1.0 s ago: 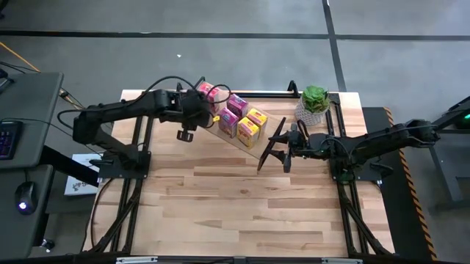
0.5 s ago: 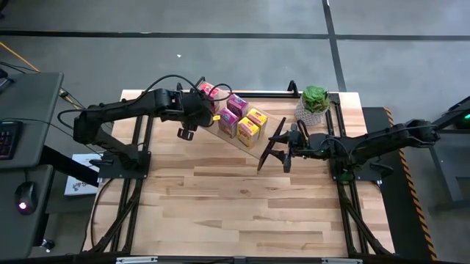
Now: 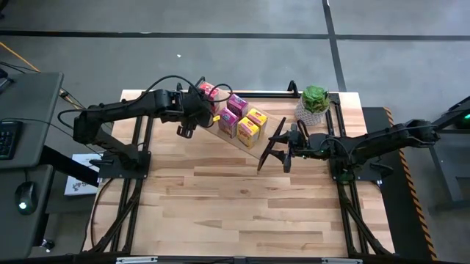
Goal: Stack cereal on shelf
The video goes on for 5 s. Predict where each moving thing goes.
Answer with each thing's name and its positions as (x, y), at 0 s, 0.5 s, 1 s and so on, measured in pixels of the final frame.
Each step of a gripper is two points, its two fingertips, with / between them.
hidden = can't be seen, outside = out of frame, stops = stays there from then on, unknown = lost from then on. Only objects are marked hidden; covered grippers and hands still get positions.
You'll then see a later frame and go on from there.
robot's left gripper: (201, 105)/(198, 117) (204, 99)/(201, 112) (202, 95)/(200, 108) (200, 102)/(201, 115) (193, 123)/(194, 127) (184, 136)/(184, 136) (186, 145)/(186, 145) stops
robot's right gripper: (266, 150)/(268, 139) (266, 150)/(268, 139) (266, 149)/(268, 139) (266, 146)/(269, 136) (272, 145)/(275, 134) (275, 144)/(277, 133) (276, 143)/(278, 132) (287, 142)/(288, 139) (293, 145)/(293, 144) (294, 154)/(294, 154) (292, 150)/(292, 150)

